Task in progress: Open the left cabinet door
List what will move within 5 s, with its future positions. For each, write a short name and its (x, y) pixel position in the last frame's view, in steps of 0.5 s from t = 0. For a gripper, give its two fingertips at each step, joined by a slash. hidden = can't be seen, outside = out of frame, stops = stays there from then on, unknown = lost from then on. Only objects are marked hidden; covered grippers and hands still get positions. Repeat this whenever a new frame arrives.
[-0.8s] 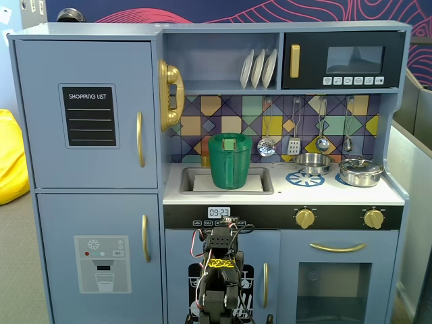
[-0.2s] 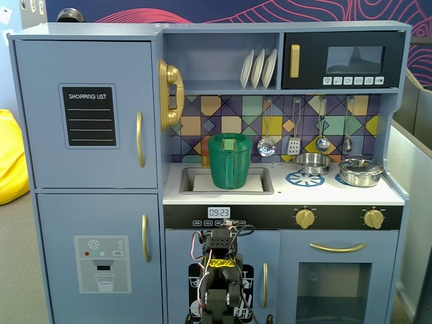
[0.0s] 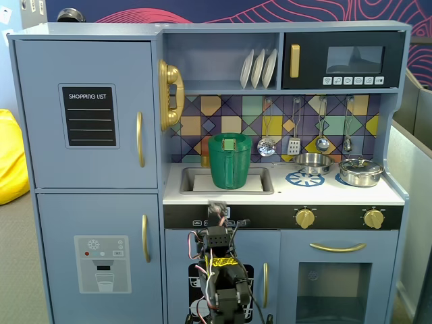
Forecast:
blue cabinet door with shopping list: (90, 115) (90, 115) (90, 115) (89, 116) (87, 118) (84, 121) (84, 121) (76, 124) (66, 128) stops
gripper: (217, 262)/(216, 262) (177, 198)/(170, 199) (161, 156)/(150, 160) (143, 142)/(133, 146) (116, 148)/(108, 154) (139, 158)/(132, 163) (173, 164)/(163, 168) (139, 172)/(132, 177) (117, 178)/(113, 183) (210, 225)/(206, 225) (228, 288)/(226, 288)

